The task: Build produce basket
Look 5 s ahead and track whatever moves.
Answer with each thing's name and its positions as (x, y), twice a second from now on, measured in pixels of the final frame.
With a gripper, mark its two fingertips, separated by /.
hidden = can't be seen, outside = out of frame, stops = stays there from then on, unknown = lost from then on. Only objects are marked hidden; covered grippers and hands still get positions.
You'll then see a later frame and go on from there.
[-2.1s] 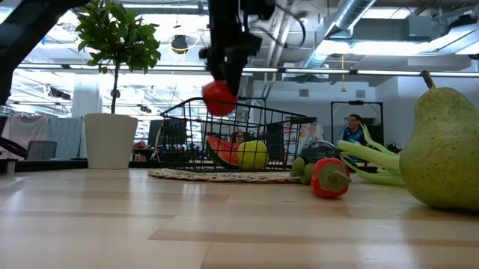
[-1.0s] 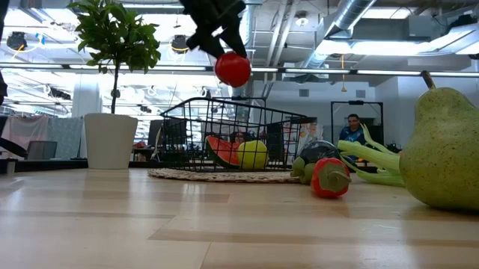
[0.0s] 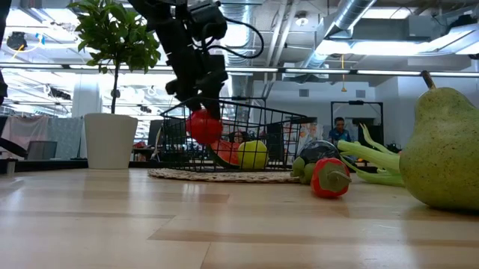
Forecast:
round red fruit: (204, 127) (207, 152) stops
dark purple mangosteen: (317, 162) (317, 162) (317, 162) (317, 162) (317, 162) (317, 162) (315, 126) (313, 81) (302, 51) (249, 79) (258, 95)
robot's left gripper: (204, 118)/(219, 120) (207, 112)/(223, 114) (256, 56)/(272, 34) (292, 57)/(308, 32) (319, 130)/(345, 123) (305, 173)/(334, 173) (311, 172)/(332, 171) (332, 131)/(357, 121) (288, 51)/(306, 43) (244, 86)/(257, 84) (262, 106)/(275, 104)
robot's right gripper: outside outside (406, 9)/(428, 28) (431, 26)/(453, 40) outside outside outside outside outside outside outside

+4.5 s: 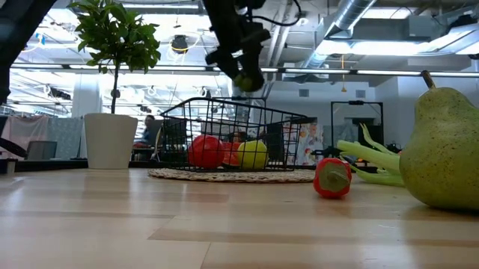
dark purple mangosteen: (249, 79) (258, 95) (267, 108) (272, 124) (278, 152) stops
robot's left gripper: (244, 86)/(257, 84) (262, 106)/(275, 104) (263, 111)/(276, 109) (263, 110)/(282, 106) (291, 88)/(309, 71) (323, 47)/(352, 6) (314, 18)/outside outside (312, 18)/outside (313, 16)/outside (309, 19)/outside
robot's right gripper: outside outside outside outside outside outside outside outside/(417, 17) (446, 55)/(457, 73) outside outside

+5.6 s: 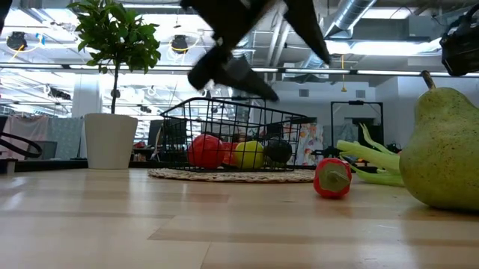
red chili pepper: (332, 178) (332, 178) (332, 178) (322, 176) (322, 169) (322, 122) (298, 41) (268, 8) (247, 20) (226, 33) (225, 70)
robot's left gripper: (281, 102)/(330, 68) (292, 149)/(347, 132) (306, 192)/(369, 188) (303, 197)/(337, 196) (307, 197)/(327, 197) (316, 138)/(335, 136) (284, 51)/(299, 48) (251, 5)/(262, 2) (223, 14)/(231, 12) (215, 37)/(221, 36) (217, 73)/(222, 74)

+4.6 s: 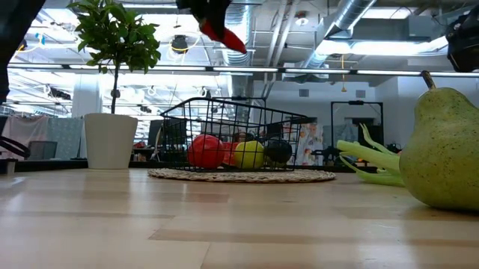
red chili pepper: (222, 35) (226, 79) (238, 106) (246, 133) (246, 158) (245, 162) stops
green pear: (451, 152) (451, 152) (451, 152) (451, 152) (451, 152) (451, 152) (451, 152) (451, 152) (460, 172) (470, 197) (468, 194)
robot's left gripper: (215, 41)/(221, 41) (219, 83)/(224, 84) (235, 113)/(240, 112) (238, 117)/(245, 115) (241, 115)/(255, 109) (299, 57)/(311, 30) outside (456, 33)/outside (466, 123)/outside outside outside
robot's right gripper: outside (476, 144)/outside (475, 145)/outside (474, 146)/outside (474, 146)/outside (477, 146)/outside outside outside outside outside outside

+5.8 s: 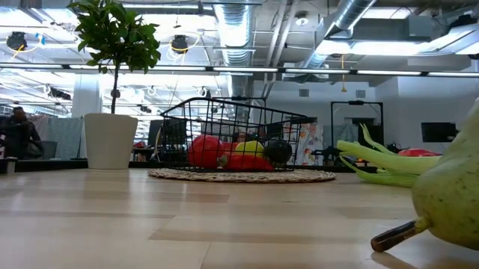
green pear: (466, 188) (467, 191) (469, 194) (431, 174) (363, 157) (246, 154) (188, 153) (200, 156) (229, 157) (242, 157) (261, 141)
robot's left gripper: outside outside outside outside (360, 10)/outside (269, 87)/(321, 24) (144, 137)/(192, 124) (144, 154)/(199, 139) (182, 187)/(234, 181) (215, 184)/(247, 180) (230, 182)/(251, 178)
robot's right gripper: outside outside outside outside (408, 188)/(418, 201) (433, 42)/(429, 99) (459, 67)/(457, 115) (442, 75)/(444, 116) (450, 82)/(446, 119) (469, 96)/(458, 123) (470, 104)/(459, 125)

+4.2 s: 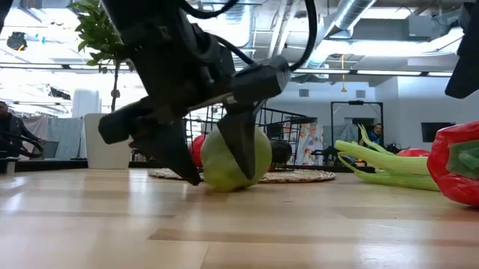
green pear: (236, 157) (245, 157) (272, 131) (291, 1) (242, 2) (230, 37) (217, 72) (204, 107) (218, 105) (231, 103) (239, 102)
robot's left gripper: (202, 184)/(251, 178) (223, 184)/(244, 181) (250, 155)/(272, 149) (275, 6)/outside (226, 13)/(236, 9) (212, 88)/(218, 88) (197, 109)/(202, 107) (184, 107)/(186, 105) (189, 108)/(191, 107) (196, 108)/(197, 107) (224, 107)/(228, 106)
robot's right gripper: (458, 89)/(450, 121) (470, 100)/(458, 124) (471, 94)/(461, 117) outside/(439, 13) outside outside outside outside outside stops

